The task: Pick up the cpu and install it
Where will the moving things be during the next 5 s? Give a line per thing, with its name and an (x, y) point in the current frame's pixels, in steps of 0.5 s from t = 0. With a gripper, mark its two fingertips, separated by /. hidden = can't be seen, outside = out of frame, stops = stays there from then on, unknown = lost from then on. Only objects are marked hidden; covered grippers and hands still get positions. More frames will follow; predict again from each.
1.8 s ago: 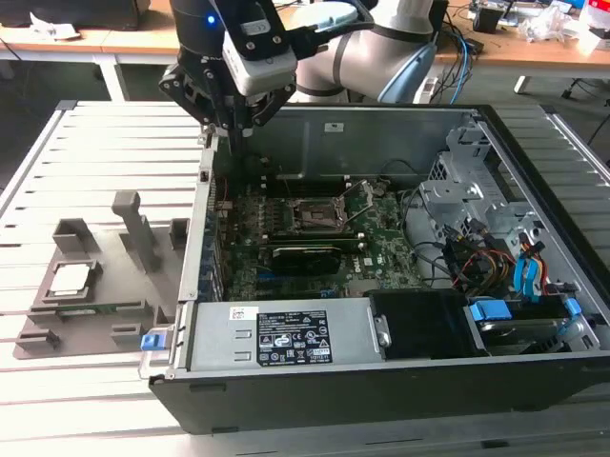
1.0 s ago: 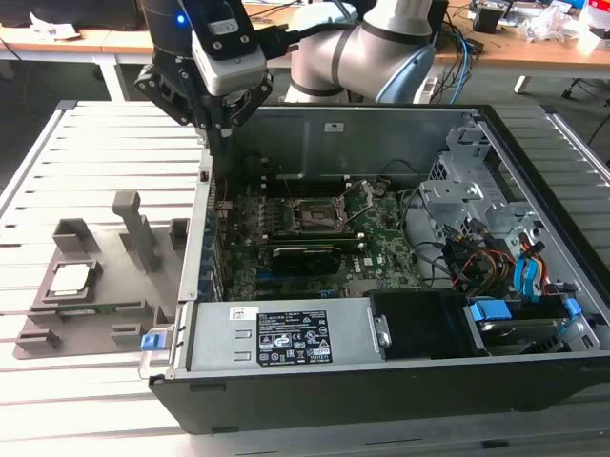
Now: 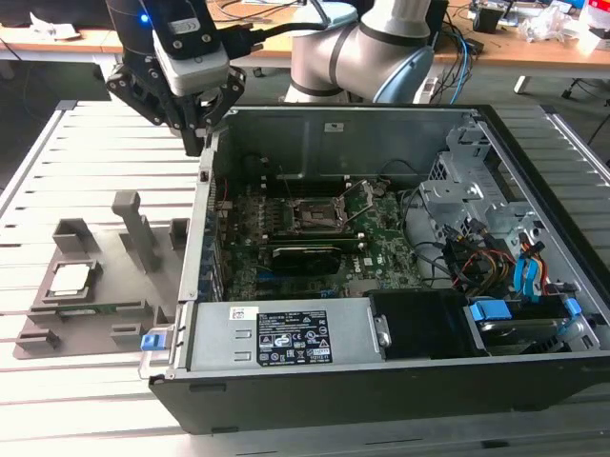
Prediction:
gripper: (194, 156)/(194, 156) (184, 156)/(183, 156) (173, 156)/(173, 156) (162, 156)/(162, 156) (153, 157)/(152, 157) (141, 157)/(140, 157) (130, 157)/(130, 157) (117, 157)/(116, 157) (102, 158)/(102, 158) (86, 158)/(86, 158) (73, 158)/(72, 158)

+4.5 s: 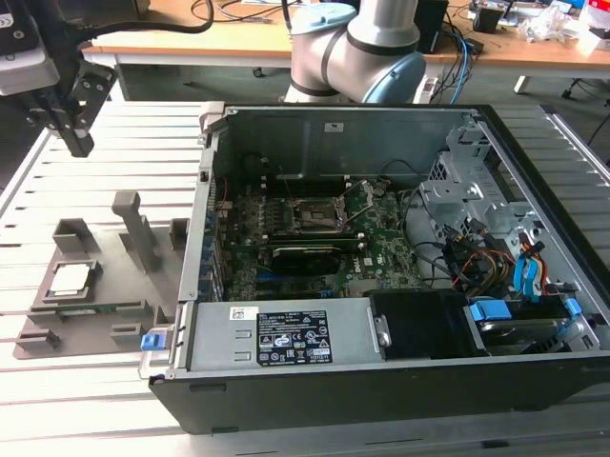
gripper: (86, 158)/(86, 158) (73, 158)/(72, 158) (56, 159)/(56, 158) (41, 159)/(40, 159) (24, 159)/(23, 159) (15, 159)/(14, 159) (9, 160)/(8, 160) (9, 160)/(8, 160) (8, 160)/(8, 160) (11, 160)/(5, 160) (30, 158)/outside

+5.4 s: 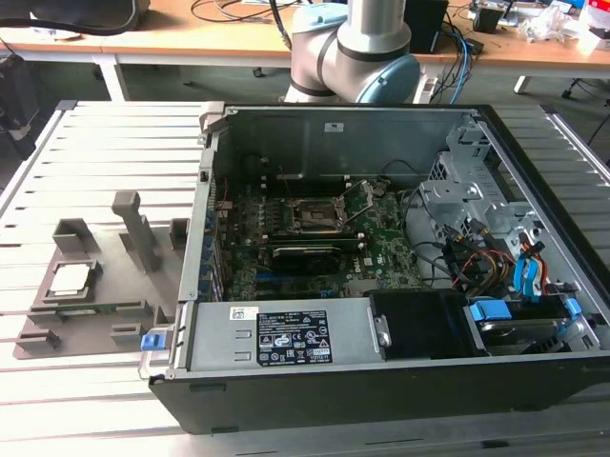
gripper: (28, 162)/outside (31, 161)/outside (32, 159)/outside (34, 162)/outside (36, 165)/outside (38, 168)/outside (40, 172)/outside (41, 174)/outside (43, 176)/outside (45, 179)/outside (47, 183)/outside

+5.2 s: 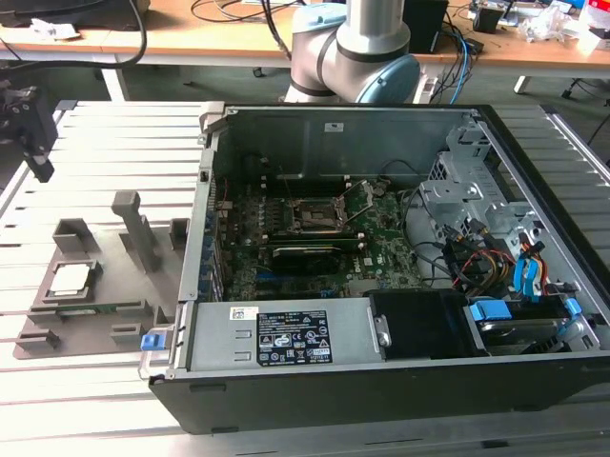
gripper: (48, 184)/outside (50, 189)/outside (52, 191)/outside (53, 193)/(0, 196) (55, 197)/(3, 200) (57, 200)/(5, 203) (58, 202)/(7, 205) (60, 204)/(9, 207) (61, 206)/(10, 209) (63, 209)/(12, 212) (65, 212)/(15, 215)

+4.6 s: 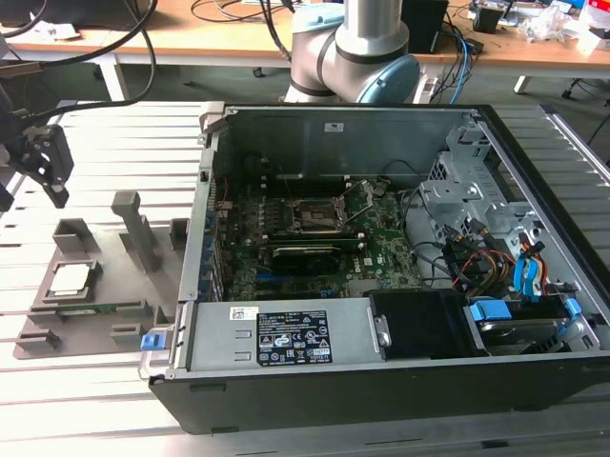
gripper: (63, 209)/(13, 212) (65, 213)/(15, 216) (67, 216)/(18, 219) (68, 218)/(19, 221) (70, 220)/(21, 223) (74, 226)/(26, 229) (76, 230)/(28, 233) (77, 232)/(30, 235) (78, 233)/(31, 237) stops

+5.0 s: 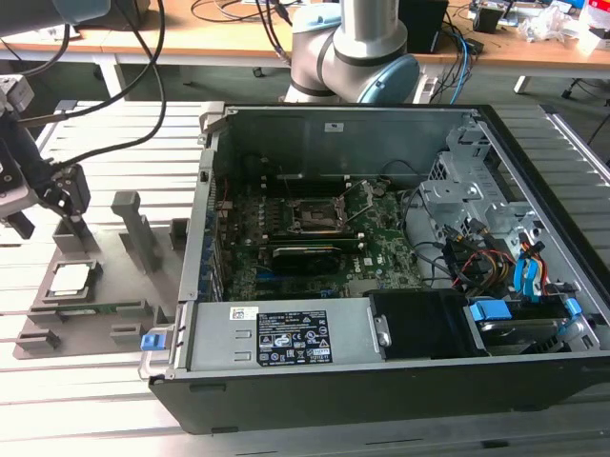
gripper: (80, 236)/(34, 240) (81, 238)/(35, 241) (82, 240)/(36, 243) (83, 241)/(37, 244) (84, 243)/(39, 247) (85, 245)/(40, 248) (86, 247)/(41, 250) (87, 248)/(43, 251) (88, 250)/(44, 254) (83, 261)/(38, 265) (83, 271)/(38, 275)

